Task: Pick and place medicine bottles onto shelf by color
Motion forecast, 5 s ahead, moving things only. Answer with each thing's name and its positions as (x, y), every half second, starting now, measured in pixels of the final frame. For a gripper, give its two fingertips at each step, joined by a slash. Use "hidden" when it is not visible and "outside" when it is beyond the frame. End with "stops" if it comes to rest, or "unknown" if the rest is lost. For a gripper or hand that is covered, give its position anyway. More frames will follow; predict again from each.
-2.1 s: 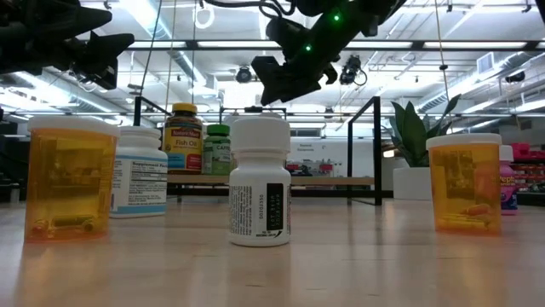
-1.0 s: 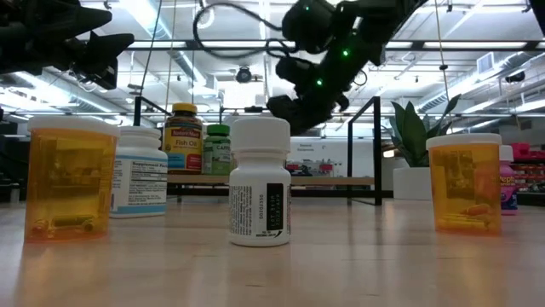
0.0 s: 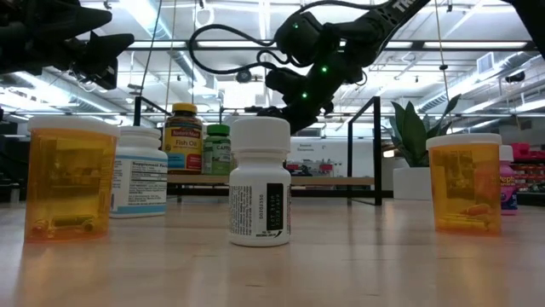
robot's right gripper: (272, 139)/(282, 134) (268, 133)/(278, 128) (281, 132)/(291, 127) (271, 131)/(281, 128) (261, 78)/(271, 78) (232, 8)/(236, 19) (166, 7)/(171, 21) (106, 41)/(117, 59) (117, 109)/(122, 116) (120, 120)/(123, 125) (122, 129)/(125, 132)

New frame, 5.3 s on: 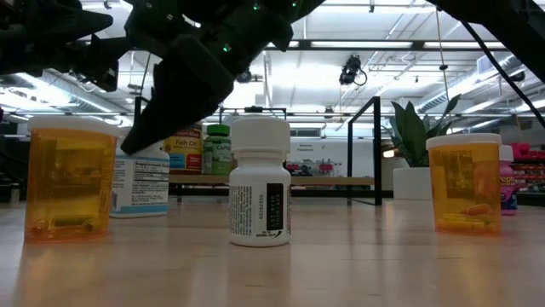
white supplement bottle with blue label: (140, 172) (140, 171) (195, 120) hidden hidden hidden hidden hidden hidden hidden hidden
robot's right gripper: (126, 151)/(128, 151) (129, 153)/(131, 152) (185, 103)/(187, 106) (240, 116)/(246, 117) (240, 138)/(248, 139) (238, 135)/(248, 137) (237, 134)/(248, 136) (236, 131)/(250, 133) (236, 96)/(250, 103) (220, 22)/(234, 37) outside/(204, 6)

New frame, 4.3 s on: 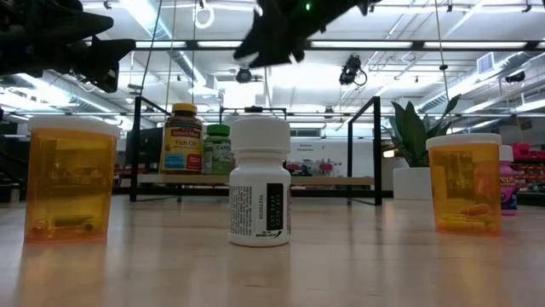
orange pill bottle with dark contents: (72, 179) (72, 179) (72, 179) (72, 179) (72, 179) (72, 179) (72, 179) (80, 178) (100, 179) (114, 167) (165, 125)
robot's right gripper: (233, 55)/(247, 65) outside/(221, 9) outside/(145, 29) (39, 33)/(77, 76) (3, 105)/(63, 128) (20, 150)/(73, 157) (29, 182)/(75, 178) (43, 179)/(78, 177) (70, 182)/(96, 182) (88, 168)/(108, 170) (147, 128)/(160, 132)

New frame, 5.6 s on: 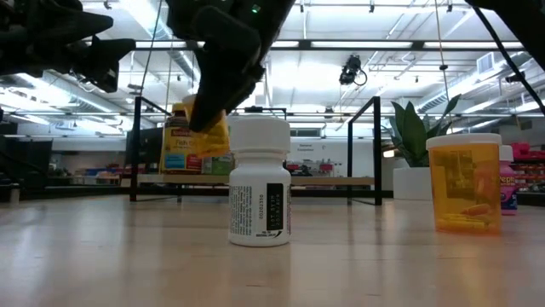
orange pill bottle with dark contents: (206, 125) (265, 114) (281, 120) (285, 136) (284, 156) stops
robot's right gripper: (194, 130)/(200, 132) (251, 118)/(256, 122) (271, 123)/(282, 123) (276, 141)/(287, 141) (274, 160)/(285, 160) (276, 162)/(288, 162) (276, 141)/(292, 143) (268, 96)/(280, 107) (291, 69)/(288, 92) (379, 60)/(346, 94) (505, 135)/(446, 151)

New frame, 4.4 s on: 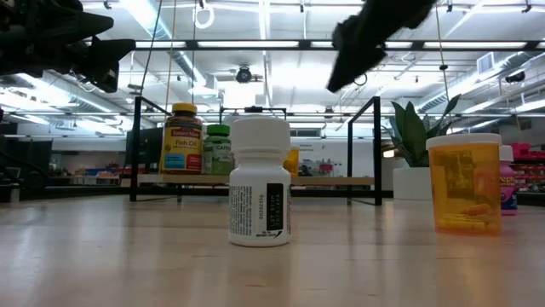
orange pill bottle with light capsules: (466, 183) (462, 183) (458, 183) (451, 183) (428, 184) (406, 152) (335, 122) (298, 117) (289, 141) (287, 152) (288, 156)
robot's right gripper: (357, 58)/(330, 92) (485, 119)/(432, 139) (519, 179)/(451, 187) (443, 198)/(408, 198) (411, 199)/(396, 197) (388, 169)/(376, 172) (312, 132)/(313, 139) (275, 117)/(279, 120) (270, 156)/(275, 156) stops

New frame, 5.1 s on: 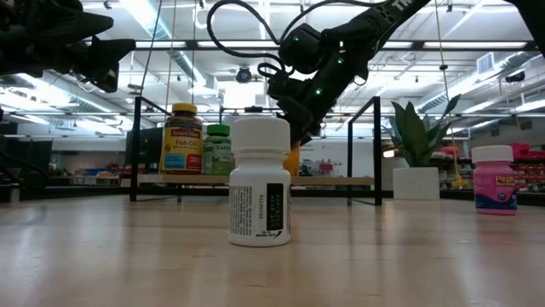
small white bottle with black label: (260, 182) (260, 182) (260, 182) (260, 182) (260, 181) (264, 174) (270, 98) (281, 62) (300, 95) (316, 137) (320, 152)
robot's right gripper: (267, 157)/(274, 157) (262, 133)/(271, 136) (237, 45)/(241, 72) (199, 107)/(196, 134) (248, 183)/(239, 180) (244, 183)/(239, 181) (255, 71)/(251, 81) (275, 43)/(274, 49) (294, 101)/(295, 102) (309, 137)/(312, 138) (309, 147)/(312, 147)

